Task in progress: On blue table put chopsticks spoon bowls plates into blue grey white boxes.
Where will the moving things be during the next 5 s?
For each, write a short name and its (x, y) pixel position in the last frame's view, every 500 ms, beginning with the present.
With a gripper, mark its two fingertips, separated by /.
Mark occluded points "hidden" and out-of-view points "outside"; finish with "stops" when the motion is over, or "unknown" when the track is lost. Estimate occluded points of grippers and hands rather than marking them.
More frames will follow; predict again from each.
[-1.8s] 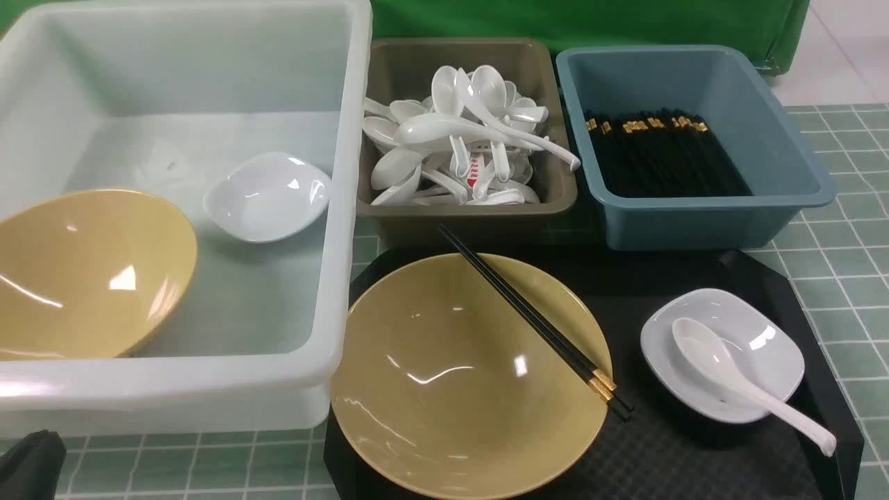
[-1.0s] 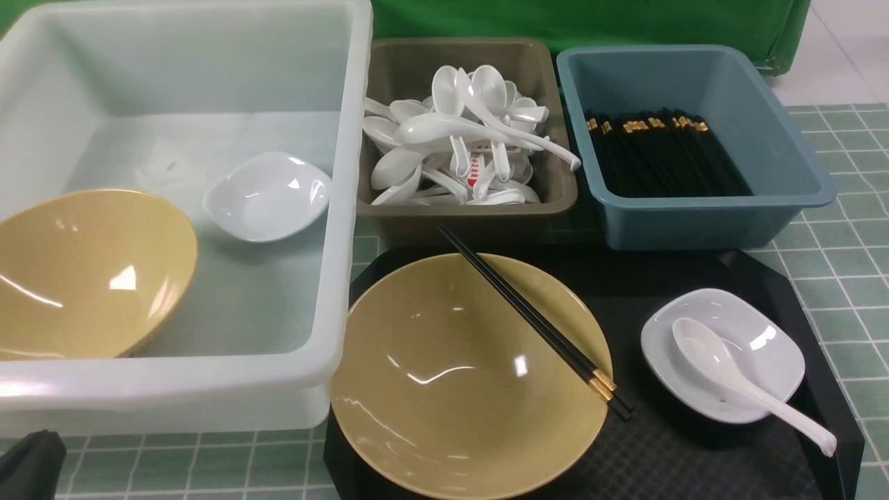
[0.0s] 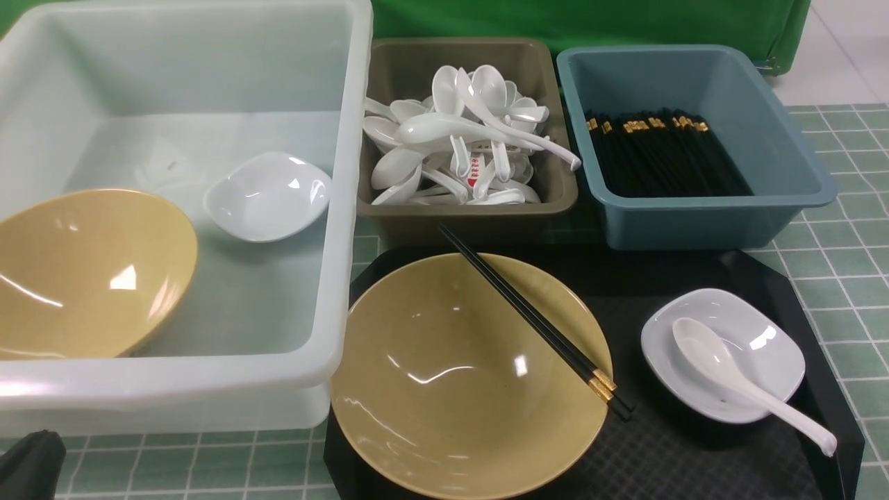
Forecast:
black chopsticks with gold bands: (536, 322) (536, 322) (536, 322) (536, 322) (536, 322) (536, 322) (536, 322) (542, 321) (606, 222) (672, 116) (684, 122)
robot's left gripper: (47, 450)/(47, 450) (78, 421)/(78, 421) (70, 402)/(70, 402) (50, 333)/(50, 333) (179, 266)/(179, 266) (268, 267)/(268, 267) (273, 328)/(273, 328) (281, 307)/(281, 307) (366, 163)/(366, 163) (468, 10)/(468, 10) (455, 54)/(455, 54)
robot's right gripper: outside outside outside outside (803, 306)/(807, 302) (545, 293)/(574, 261) (501, 335)/(541, 293) (518, 337)/(535, 319) (539, 202)/(552, 192) (654, 54)/(668, 52) (680, 136)/(726, 124)

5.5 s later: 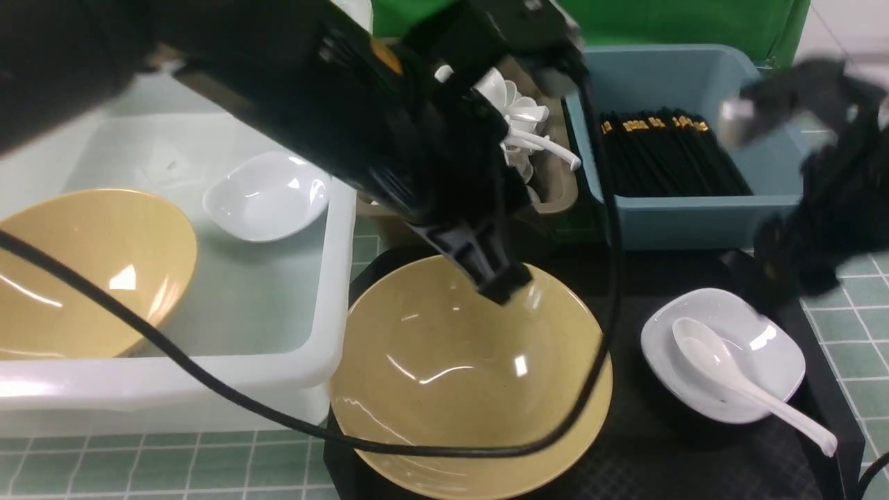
white soup spoon: (742, 379) (742, 379) (737, 356) (684, 236) (508, 95) (488, 93) (504, 119) stops
large yellow bowl: (471, 375) (471, 375) (471, 375) (471, 375) (471, 375) (471, 375) (471, 375) (482, 373) (481, 311) (272, 117) (167, 202)
robot's left gripper: (537, 242)/(537, 242) (579, 271)/(579, 271) (567, 267)/(567, 267) (328, 169)/(328, 169) (270, 195)/(270, 195) (374, 182)/(374, 182) (436, 233)/(469, 268) (446, 279)/(466, 300) (444, 221)/(446, 223) outside outside
robot's right gripper: (752, 297)/(802, 266) (718, 397)/(763, 368) (707, 394)/(734, 378) (643, 214)/(673, 197) (463, 40)/(497, 26) (489, 8)/outside (625, 126)/(663, 97) (657, 147)/(693, 115) (662, 112)/(665, 109) (442, 143)/(444, 137) (378, 177)/(380, 170)

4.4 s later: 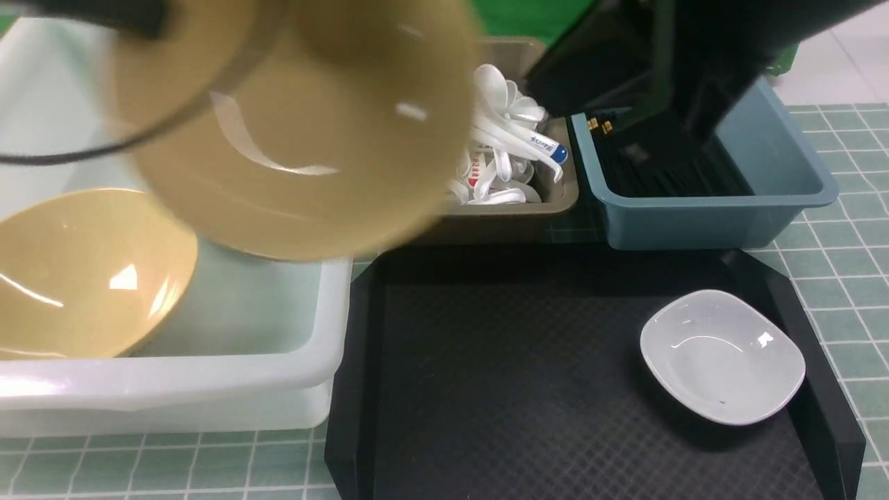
large yellow bowl: (293, 100) (188, 185) (83, 269) (89, 264) stops
small white dish: (722, 357) (722, 357) (722, 357) (722, 357) (722, 357) (722, 357) (553, 264) (384, 170) (255, 115) (273, 179) (274, 190)
robot's left gripper: (61, 41)/(64, 41) outside outside outside/(67, 102) (550, 258)/(605, 287) (651, 333)/(693, 359) (627, 230)/(628, 231) (205, 24)/(207, 24) (214, 114)/(215, 114) (218, 163)/(223, 165) (175, 43)/(223, 55)
robot's right gripper: (507, 104)/(509, 98) (377, 178)/(379, 171) (383, 173)/(386, 166) (528, 140)/(532, 134) (831, 198)/(836, 193) outside (835, 217)/(839, 212) (609, 149)/(613, 142) (579, 167)/(583, 161) stops

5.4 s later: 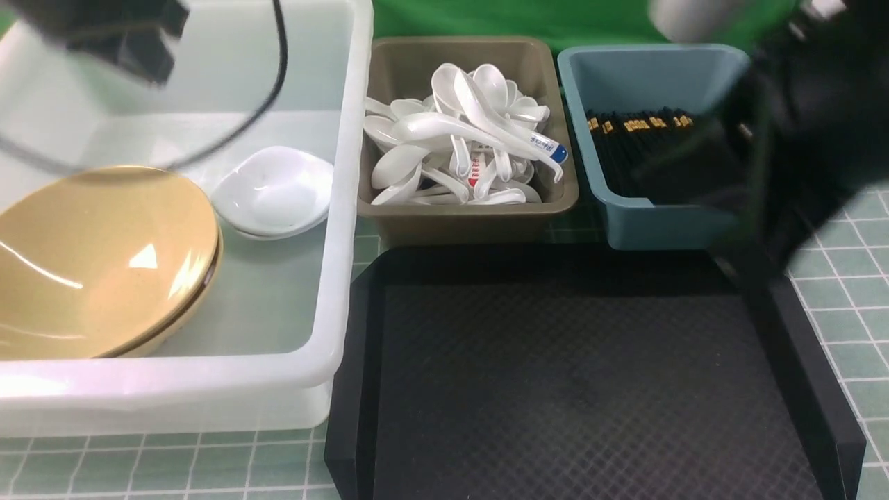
robot's left gripper: (158, 70)/(160, 71) (82, 290)/(84, 291) (34, 383)/(35, 383) (32, 381)/(34, 381) (33, 382)/(34, 382) (33, 382)/(34, 382) (33, 382)/(34, 382) (6, 349)/(8, 349) (46, 450)/(46, 450) stops
robot's right gripper: (650, 185)/(654, 178) (735, 317)/(740, 309) (790, 281)/(797, 272) (791, 287)/(800, 275) outside outside stops

